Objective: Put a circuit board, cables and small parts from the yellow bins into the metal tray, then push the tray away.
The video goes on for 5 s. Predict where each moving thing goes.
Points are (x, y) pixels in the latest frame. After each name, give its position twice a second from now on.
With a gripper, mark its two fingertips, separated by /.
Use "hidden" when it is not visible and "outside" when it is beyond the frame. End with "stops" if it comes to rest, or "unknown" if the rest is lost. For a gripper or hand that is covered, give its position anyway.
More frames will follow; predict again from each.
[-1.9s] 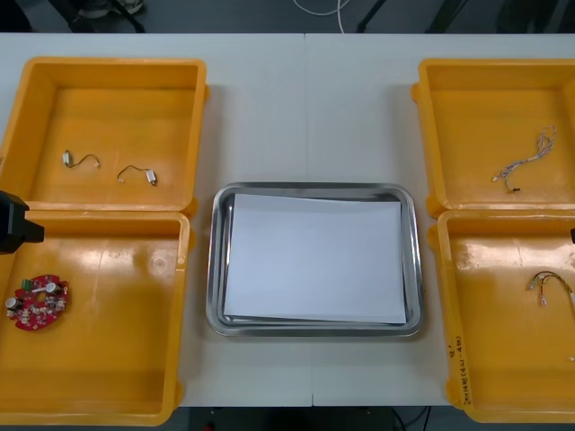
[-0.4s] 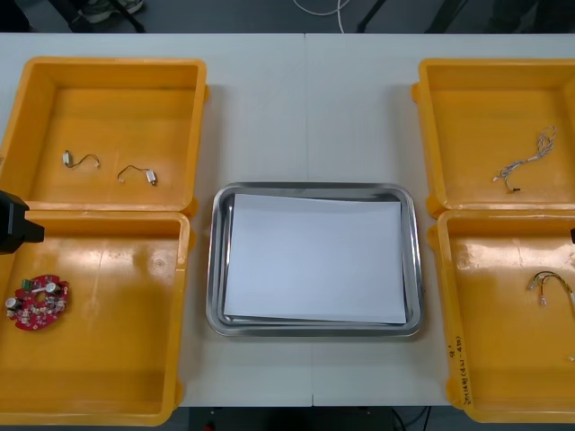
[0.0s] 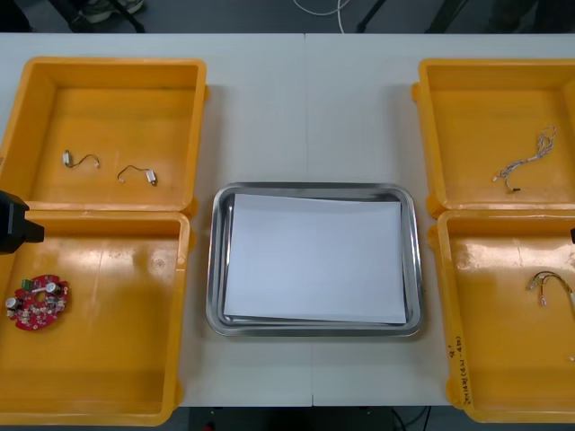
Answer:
robot's left gripper: (42, 236)/(5, 241) (42, 236)/(5, 241) (42, 236)/(5, 241) (42, 236)/(5, 241) (42, 236)/(5, 241) (44, 238)/(7, 243) (37, 242)/outside (21, 254)/outside (12, 267)/outside (15, 262)/outside (24, 255)/outside
robot's right gripper: (573, 238)/outside (573, 238)/outside (573, 238)/outside (573, 238)/outside outside outside outside outside outside outside (573, 279)/outside

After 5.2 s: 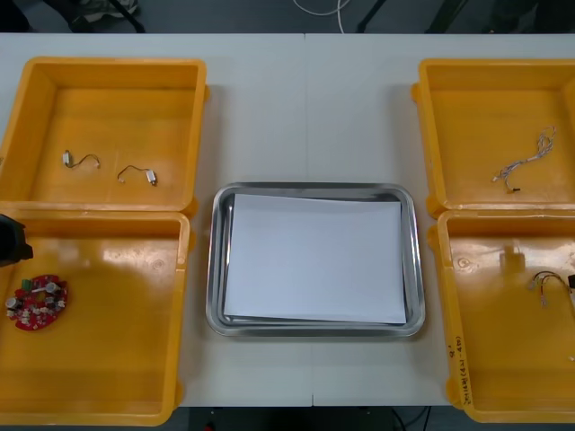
red round circuit board: (38, 303) (38, 303) (38, 303) (38, 303) (39, 303) (41, 304) (48, 297) (37, 298) (20, 300) (38, 267) (87, 257)
long multicoloured cable: (561, 304) (561, 304) (561, 304) (561, 304) (561, 302) (562, 301) (567, 288) (572, 269) (573, 253) (569, 230) (545, 228)
robot's left gripper: (30, 255)/outside (35, 261)/(2, 271) (45, 267)/(13, 278) (46, 278)/(15, 289) (52, 282)/(22, 291) (42, 285)/(31, 288) (37, 286)/(34, 286) (27, 295)/(24, 295) (1, 287)/outside (28, 251)/(25, 252) (90, 227)/(87, 227)
robot's right gripper: (570, 283)/outside (565, 291)/outside (566, 296)/outside (554, 298)/outside (566, 290)/(566, 290) (565, 290)/(566, 290) outside outside outside outside (542, 214)/(543, 214)

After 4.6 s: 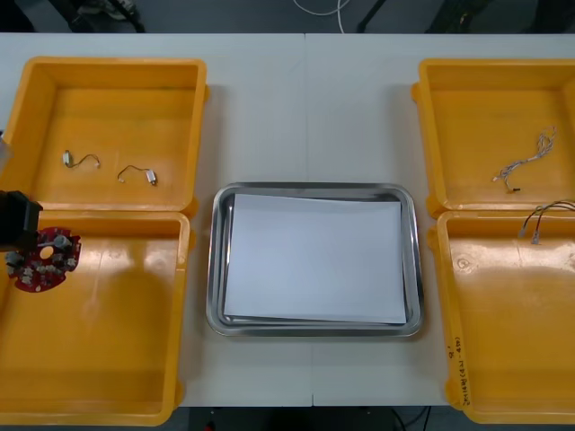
red round circuit board: (43, 260) (98, 256) (153, 253) (197, 257) (233, 266) (253, 273) (256, 279) (257, 282) stops
long multicoloured cable: (568, 224) (539, 229) (511, 233) (495, 238) (488, 242) (485, 245) (484, 245) (484, 245) (484, 245) (468, 248) (441, 252)
robot's left gripper: (34, 241)/(31, 241) (101, 224)/(98, 224) (151, 219)/(149, 218) (199, 235)/(197, 233) (236, 245)/(234, 243) (257, 247)/(255, 245) (257, 254)/(255, 253) (260, 259)/(258, 257) (263, 261)/(254, 255) (270, 266)/(247, 251) (256, 260)/(231, 245)
robot's right gripper: outside (532, 213)/(532, 212) (493, 212)/(493, 211) (483, 217)/(484, 216) (472, 223)/(473, 222) (470, 225)/(470, 224) (469, 225)/(470, 225) (469, 225)/(470, 225) (469, 225)/(470, 225) (469, 225)/(470, 225) (453, 229)/(453, 228)

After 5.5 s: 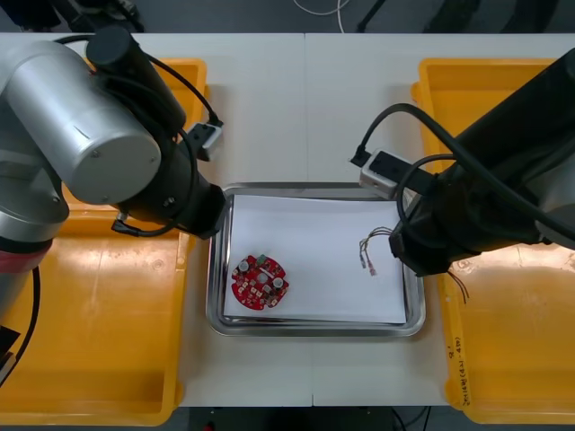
long multicoloured cable: (414, 257) (388, 271) (375, 281) (373, 294) (369, 303) (364, 302) (363, 298) stops
robot's left gripper: (219, 225)/(190, 215) (169, 174)/(137, 171) (107, 154)/(74, 160) (66, 162)/(33, 163) (61, 161)/(30, 165) (58, 147)/(29, 150) (72, 148)/(44, 149) (72, 155)/(45, 158) (78, 157)/(52, 160) (72, 158)/(67, 158) (73, 167)/(67, 167)
robot's right gripper: (399, 239)/(399, 239) (359, 252)/(360, 252) (352, 262)/(352, 261) (357, 284)/(357, 284) (349, 289)/(349, 289) (335, 293)/(335, 292) (335, 301)/(338, 273) (341, 299)/(344, 271) (354, 257)/(361, 230) (382, 210)/(401, 188) (436, 142)/(466, 132)

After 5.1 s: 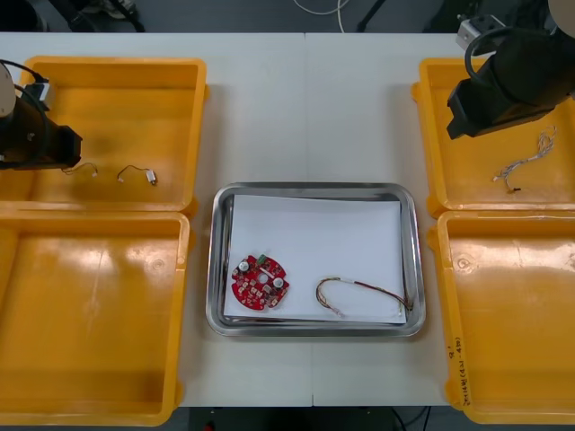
small metal part with short wire: (78, 166) (117, 165) (156, 164) (195, 163) (219, 185) (242, 207) (261, 225) stops
robot's left gripper: (70, 164)/(64, 164) (46, 154)/(39, 153) (96, 134)/(88, 132) (184, 152)/(177, 151) (234, 189)/(227, 188) (254, 203)/(248, 201) (254, 216)/(249, 215) (255, 218)/(245, 215) (264, 219)/(238, 212) (252, 193)/(222, 189) (201, 149)/(170, 151)
robot's right gripper: (450, 135)/(481, 127) (502, 121)/(537, 121) (532, 114)/(568, 118) (546, 94)/outside (554, 92)/outside (553, 110)/outside (549, 113)/(572, 133) (537, 126)/(556, 147) (528, 136)/(546, 157) (524, 154)/(540, 175) (519, 155)/(533, 176)

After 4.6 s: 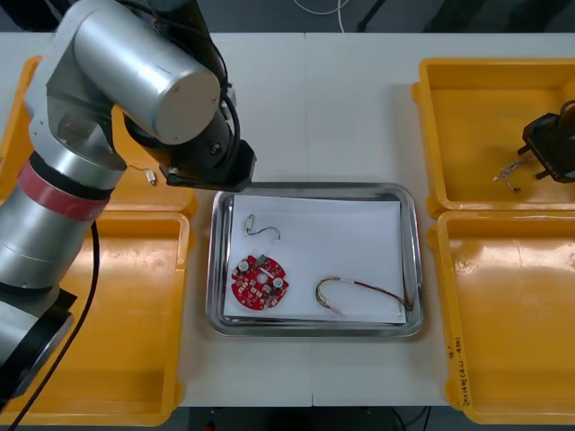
white twisted cable bundle: (527, 159) (527, 160) (526, 160) (533, 149) (544, 131) (523, 114) (480, 99) (435, 107) (393, 154) (366, 196) (354, 214)
robot's left gripper: (241, 185)/(211, 182) (192, 145)/(160, 149) (163, 141)/(133, 147) (160, 151)/(132, 158) (160, 153)/(134, 161) (161, 162)/(135, 170) (163, 173)/(138, 180) (156, 178)/(151, 179) (156, 177)/(151, 179) (145, 177)/(139, 178) (141, 168)/(134, 169)
robot's right gripper: (522, 155)/(537, 176) (519, 155)/(533, 176) (524, 163)/(524, 164) (529, 156)/(529, 157) (550, 127)/(550, 127) (561, 90)/(562, 90) (506, 75)/(506, 75) (433, 109)/(433, 109) (396, 154)/(396, 153) (370, 193)/(370, 192) (354, 204)/(354, 203)

